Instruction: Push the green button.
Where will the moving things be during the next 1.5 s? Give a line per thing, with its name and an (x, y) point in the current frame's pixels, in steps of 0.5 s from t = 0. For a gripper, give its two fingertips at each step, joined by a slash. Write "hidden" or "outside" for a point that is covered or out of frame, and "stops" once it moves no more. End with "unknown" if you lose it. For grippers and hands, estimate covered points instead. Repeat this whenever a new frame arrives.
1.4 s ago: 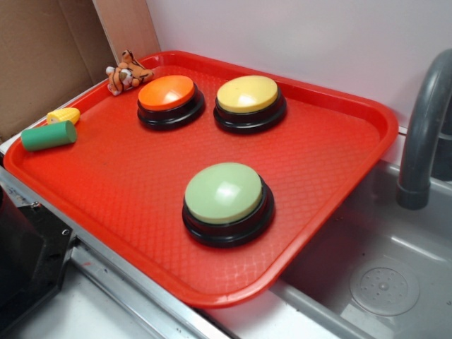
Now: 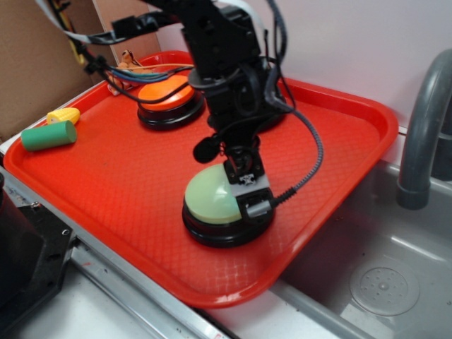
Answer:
robot's right gripper: (253, 175)/(266, 218) (234, 177)/(242, 224) (205, 124)/(214, 171) (172, 103)/(180, 146)

